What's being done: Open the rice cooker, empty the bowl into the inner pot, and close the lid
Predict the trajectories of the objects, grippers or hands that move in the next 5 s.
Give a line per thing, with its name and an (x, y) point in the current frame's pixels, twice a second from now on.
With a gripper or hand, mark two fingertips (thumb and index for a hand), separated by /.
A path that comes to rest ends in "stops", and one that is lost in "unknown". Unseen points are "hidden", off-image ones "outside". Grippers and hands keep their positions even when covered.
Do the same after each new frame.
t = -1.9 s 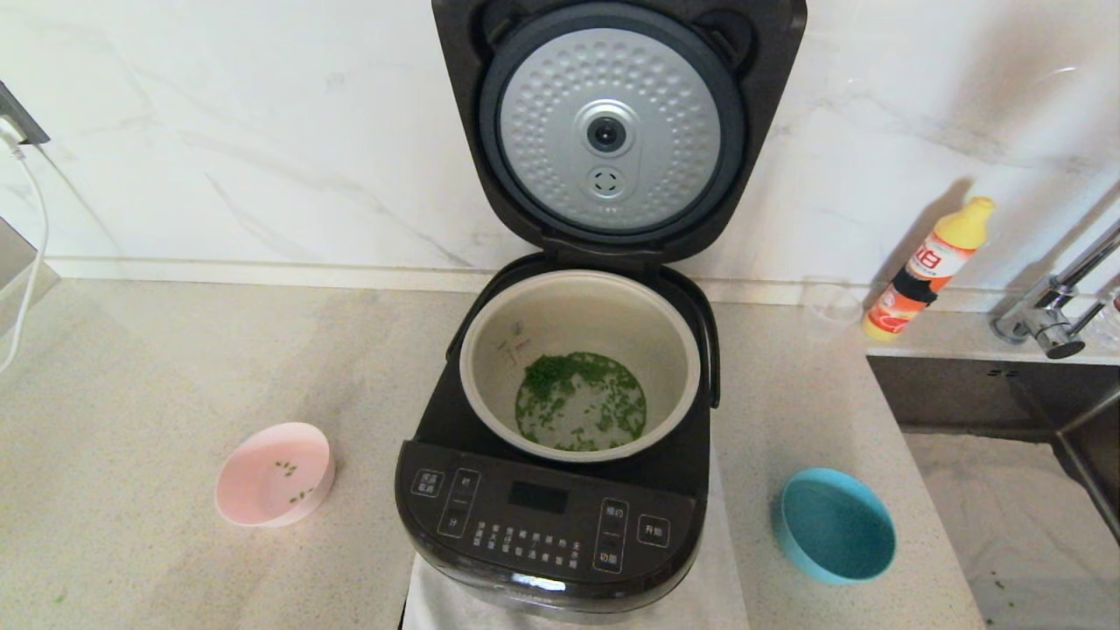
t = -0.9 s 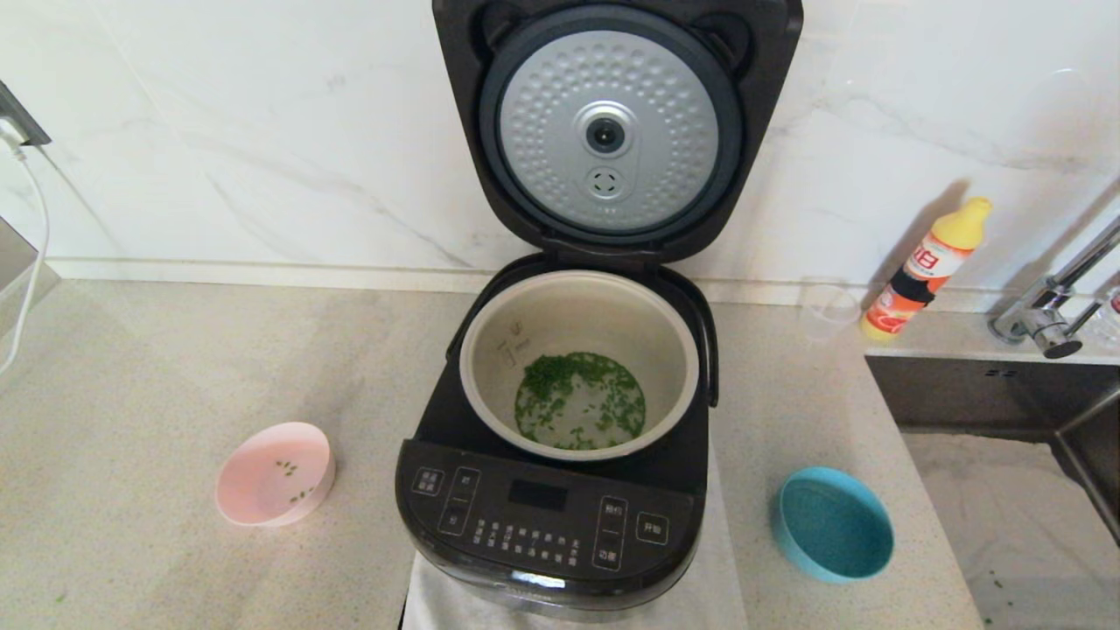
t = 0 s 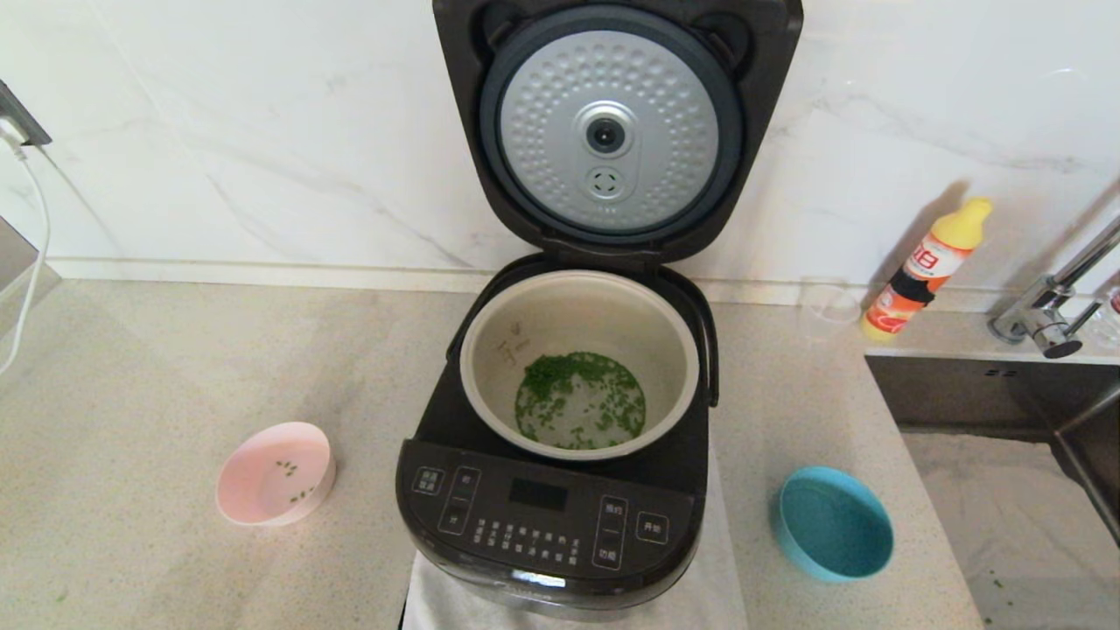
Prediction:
black rice cooker: (563, 434) (563, 434) (563, 434) (563, 434) (563, 434) (563, 434) (563, 434) (564, 434) (570, 437) (582, 441) (586, 443)
pink bowl: (275, 474) (275, 474) (275, 474) (275, 474) (275, 474) (275, 474) (275, 474) (275, 473) (255, 458) (187, 422) (159, 414)
human hand: outside outside outside outside outside outside outside (224, 476)/(248, 456) (202, 461)/(223, 445) (129, 411)/(147, 400) (92, 408)/(125, 391)
robot's left gripper: outside outside outside (13, 560)/(14, 560) (242, 377)/(243, 376) (376, 346)/(377, 346) (421, 343)/(421, 343) (431, 346)/(432, 346) (440, 360)/(440, 360) (452, 377)/(453, 377) (451, 380)/(451, 380)

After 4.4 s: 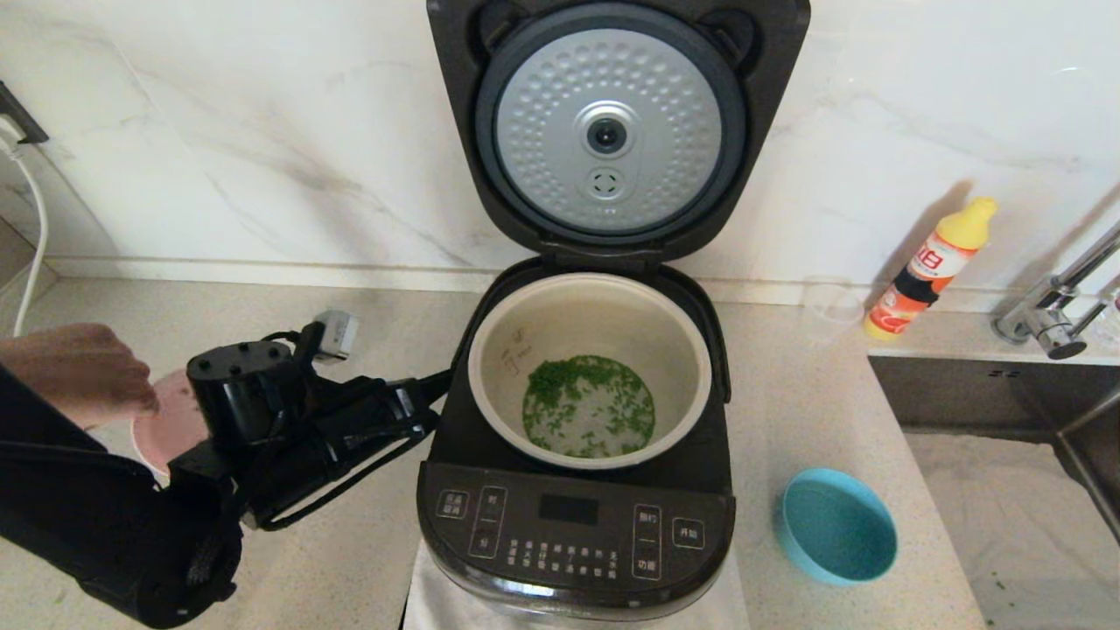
pink bowl: (198, 427) (150, 407) (198, 446) (264, 496) (285, 508) stops
human hand: (138, 416)/(156, 406) (94, 395)/(117, 380) (90, 462)/(163, 435) (133, 523)/(227, 479) outside outside outside outside outside outside outside
robot's left gripper: (450, 369)/(450, 369) (452, 380)/(452, 380) (401, 372)/(402, 372) (305, 309)/(306, 309) (217, 159)/(219, 159) outside outside (342, 2)/(342, 0) (385, 53)/(385, 52) (412, 41)/(412, 40) (431, 30)/(431, 29)

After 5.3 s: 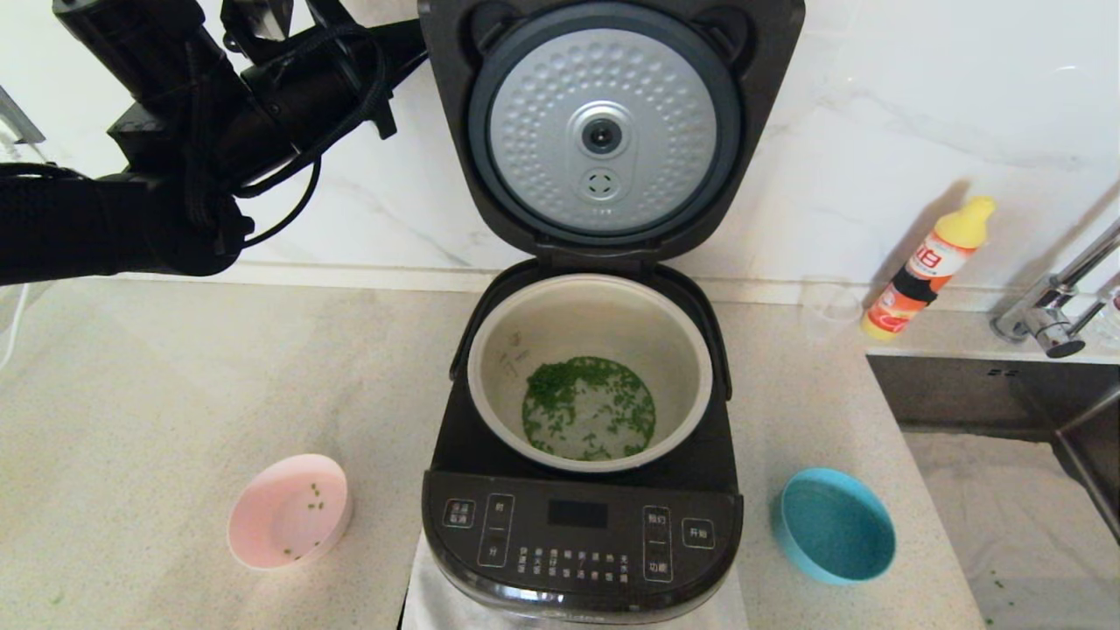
rice cooker lid: (607, 117) (609, 119) (609, 124) (607, 141) (603, 203) (598, 266) (594, 322) (593, 352) (604, 159) (605, 134) (605, 135)
robot's left gripper: (435, 22)/(434, 20) (450, 31)/(450, 30) (450, 54)/(450, 53) (445, 82)/(445, 81) (440, 147)/(440, 146) (432, 208)/(432, 208) (435, 299)/(435, 299) (436, 389)/(436, 389) (436, 451)/(436, 451) (433, 391)/(434, 391) (418, 229)/(418, 228)

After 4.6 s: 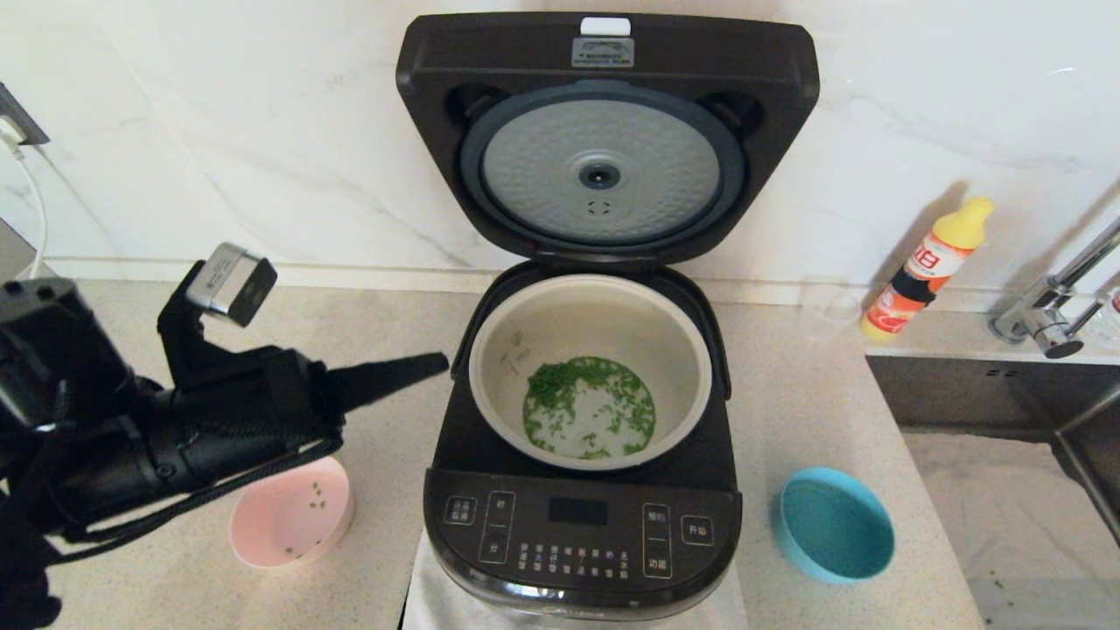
rice cooker lid: (605, 135) (605, 135) (605, 135) (605, 135) (605, 135) (605, 135) (606, 136) (607, 145) (605, 181) (598, 265) (593, 324)
robot's left gripper: (433, 351)/(433, 351) (415, 205)/(416, 205) (416, 119)/(417, 119) (419, 65)/(420, 65) (433, 35)/(433, 34) (469, 33)/(469, 32) (471, 73)/(472, 72) (468, 99)/(468, 99) (468, 129)/(468, 128) (464, 197)/(464, 197) (459, 269)/(459, 269)

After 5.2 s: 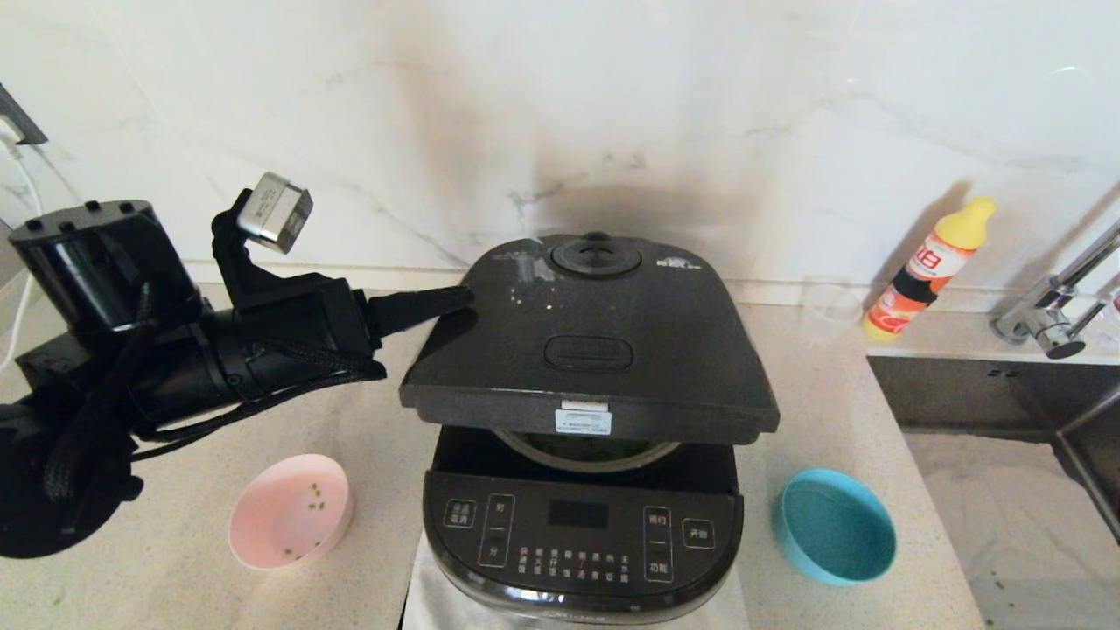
rice cooker lid: (591, 341) (590, 366) stops
robot's left gripper: (459, 290)/(459, 290) (467, 360)/(467, 360) (474, 404)/(474, 404) (471, 390)/(472, 390) (386, 182)/(387, 182) (43, 89)/(44, 89) outside outside outside stops

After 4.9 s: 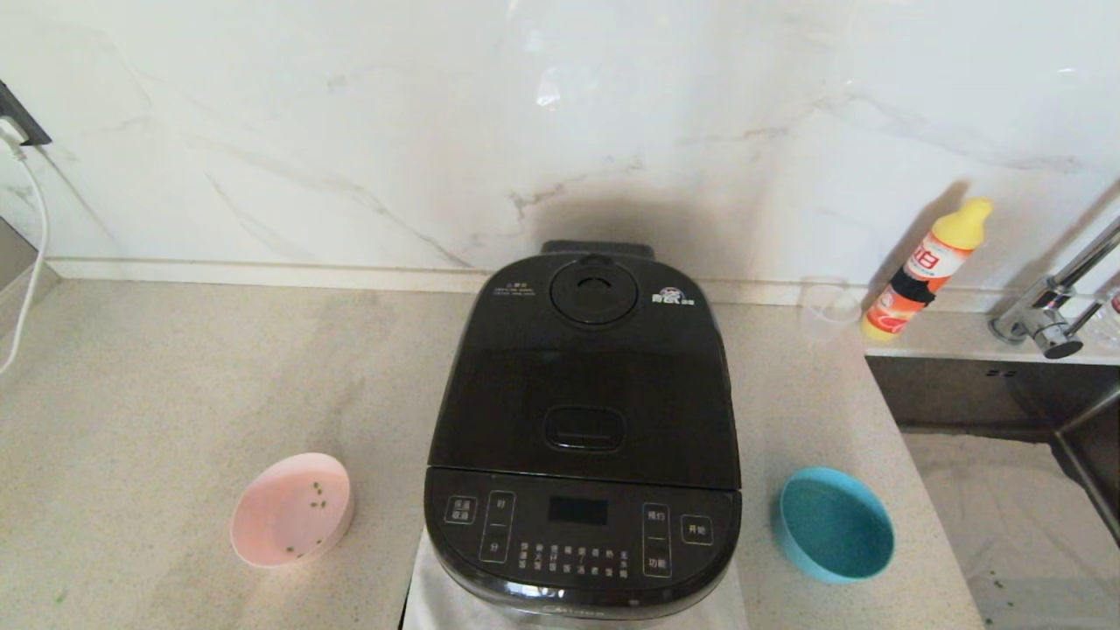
robot's right gripper: outside outside outside outside outside outside (1013, 320)/(1014, 320) (823, 412)/(824, 412) (749, 483)/(750, 483) (708, 510)/(710, 510) (685, 499)/(687, 499)

